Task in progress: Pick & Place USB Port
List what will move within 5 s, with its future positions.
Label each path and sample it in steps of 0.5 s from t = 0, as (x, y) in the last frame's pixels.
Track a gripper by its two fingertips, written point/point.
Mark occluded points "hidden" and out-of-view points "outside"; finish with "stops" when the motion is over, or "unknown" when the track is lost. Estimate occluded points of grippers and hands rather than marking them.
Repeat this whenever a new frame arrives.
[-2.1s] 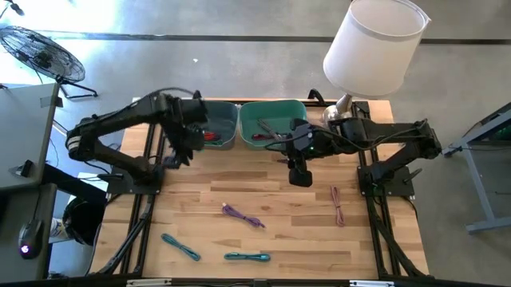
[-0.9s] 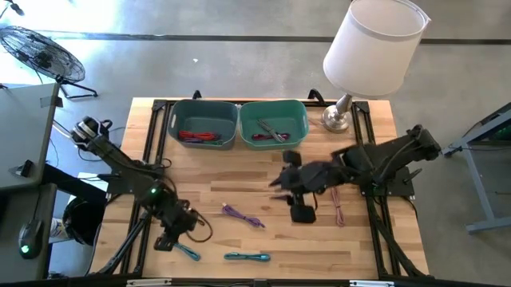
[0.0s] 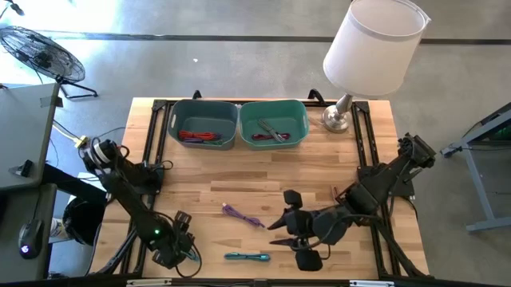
teal bundled USB cable: (180, 247) (187, 244) (204, 219) (221, 183) (231, 175) (230, 165) (236, 161) (241, 157) (240, 156) (239, 158) (238, 159)
robot's left gripper: (184, 235)/(177, 248) (181, 242)/(181, 243) (210, 222)/(209, 223) (222, 178)/(222, 179) (235, 171)/(235, 172) (239, 162)/(239, 163) (246, 159)/(246, 159) (250, 157)/(250, 157) (248, 156)/(248, 156) (242, 159)/(242, 159) (237, 160)/(237, 161)
robot's right gripper: (270, 243)/(268, 231) (270, 242)/(268, 230) (265, 232)/(263, 220) (244, 199)/(244, 186) (237, 186)/(236, 174) (234, 173)/(233, 160) (233, 164)/(232, 152) (232, 155)/(232, 147) (234, 154)/(233, 146) (236, 155)/(236, 147) (239, 155)/(239, 145)

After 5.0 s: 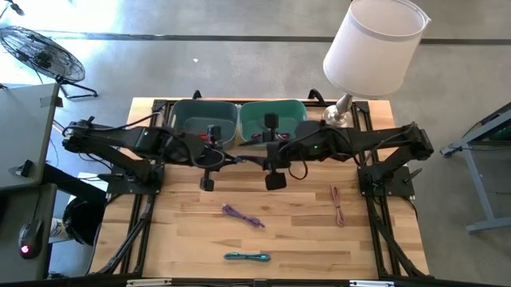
teal bundled USB cable: (238, 159) (238, 157) (238, 154) (237, 151) (237, 151) (237, 149) (248, 142) (271, 120) (279, 128) stops
robot's left gripper: (237, 160)/(237, 161) (237, 158)/(237, 158) (236, 153)/(236, 153) (237, 152)/(237, 152) (238, 152)/(238, 152) (238, 151)/(238, 151) (228, 138)/(229, 145) (193, 139)/(192, 147) (189, 137)/(188, 143) (193, 145)/(191, 151) (199, 148)/(198, 155)
robot's right gripper: (239, 155)/(239, 145) (243, 156)/(242, 146) (247, 160)/(246, 150) (244, 159)/(243, 149) (237, 161)/(236, 151) (235, 151)/(235, 149) (245, 141)/(245, 140) (272, 117)/(273, 116) (281, 135)/(284, 124) (313, 179)/(318, 165) (312, 185)/(324, 175)

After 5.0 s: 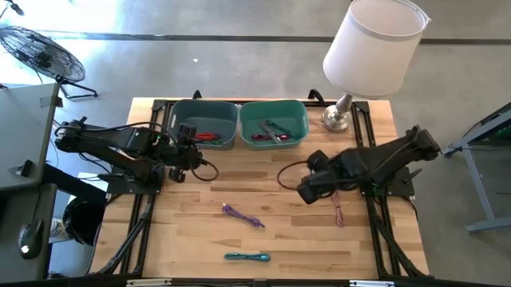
pink bundled USB cable: (337, 206) (337, 206) (337, 206) (336, 207) (335, 210) (309, 192) (284, 174) (259, 180) (249, 178) (245, 175) (241, 172)
robot's left gripper: (199, 148)/(198, 155) (199, 154)/(197, 161) (201, 156)/(198, 163) (201, 156)/(198, 163) (202, 157)/(199, 164) (214, 164)/(211, 171) (232, 173)/(228, 181) (241, 164)/(237, 173) (249, 169)/(242, 183) (252, 171)/(244, 185) (249, 178)/(248, 179)
robot's right gripper: (312, 185)/(324, 175) (302, 196)/(315, 189) (330, 200)/(345, 196) (333, 209)/(346, 205) (330, 220)/(340, 216) (329, 214)/(330, 213) (280, 181)/(280, 180) (254, 187)/(254, 185) (249, 186)/(249, 185) (247, 180)/(247, 179) (247, 179)/(247, 178)

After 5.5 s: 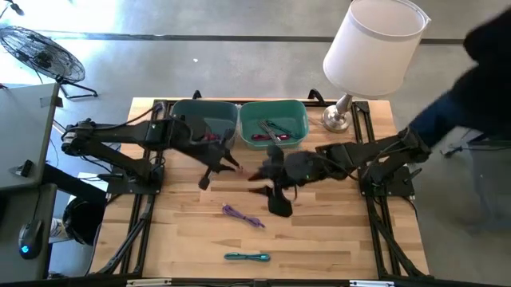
pink bundled USB cable: (238, 168) (218, 143) (204, 124) (212, 125) stops
robot's left gripper: (244, 170)/(244, 171) (208, 130)/(208, 130) (199, 119)/(198, 122) (198, 125)/(195, 136) (184, 169)/(178, 175) (175, 168)/(168, 178) (171, 156)/(166, 167) (182, 164)/(177, 175) stops
robot's right gripper: (249, 193)/(249, 183) (254, 194)/(254, 183) (253, 187)/(253, 177) (255, 190)/(255, 180) (260, 207)/(261, 198) (253, 214)/(255, 206) (250, 212)/(253, 203) (248, 214)/(251, 206) (250, 215)/(253, 208) (250, 223)/(253, 215) (253, 224)/(256, 216)

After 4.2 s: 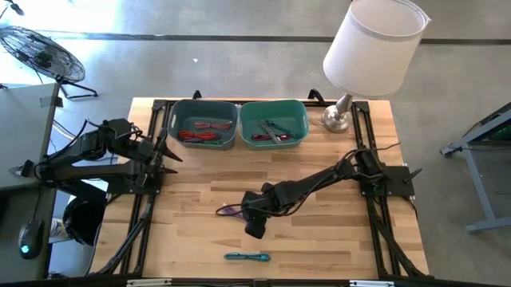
purple bundled USB cable: (243, 216) (243, 216) (243, 216) (243, 216) (243, 216) (228, 204) (208, 188) (191, 173) (187, 164) (187, 156) (189, 149)
robot's left gripper: (183, 162)/(178, 173) (183, 162)/(178, 172) (183, 162)/(179, 172) (183, 160)/(179, 171) (183, 160)/(179, 171) (184, 159)/(180, 169) (181, 149)/(177, 161) (191, 158)/(185, 170) (192, 158)/(185, 170) (197, 155)/(190, 167) (196, 151)/(196, 153)
robot's right gripper: (253, 217)/(256, 210) (251, 222)/(254, 214) (253, 224)/(256, 217) (255, 224)/(258, 218) (256, 219)/(256, 219) (245, 203)/(245, 203) (227, 186)/(227, 186) (215, 172)/(215, 172) (212, 157)/(212, 157) (211, 152)/(211, 152) (211, 158)/(211, 155)

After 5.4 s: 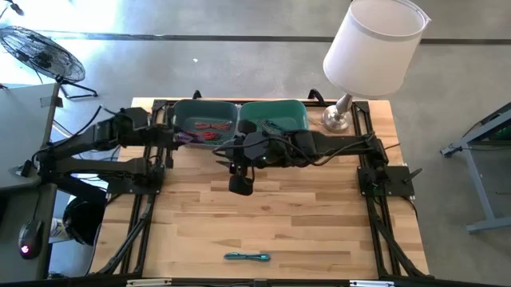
purple bundled USB cable: (187, 137) (192, 128) (205, 128) (211, 130) stops
robot's left gripper: (200, 138)/(200, 140) (197, 130)/(197, 131) (197, 121)/(196, 125) (193, 119)/(192, 126) (189, 142)/(188, 149) (200, 191)/(197, 197) (224, 207)/(222, 215) (236, 240)/(234, 248) (237, 248)/(234, 259) stops
robot's right gripper: (218, 162)/(219, 152) (227, 167)/(228, 157) (228, 175)/(229, 165) (228, 188)/(229, 177) (232, 225)/(231, 212) (255, 245)/(252, 231) (281, 261)/(276, 248) (306, 272)/(300, 259) (313, 278)/(307, 265) stops

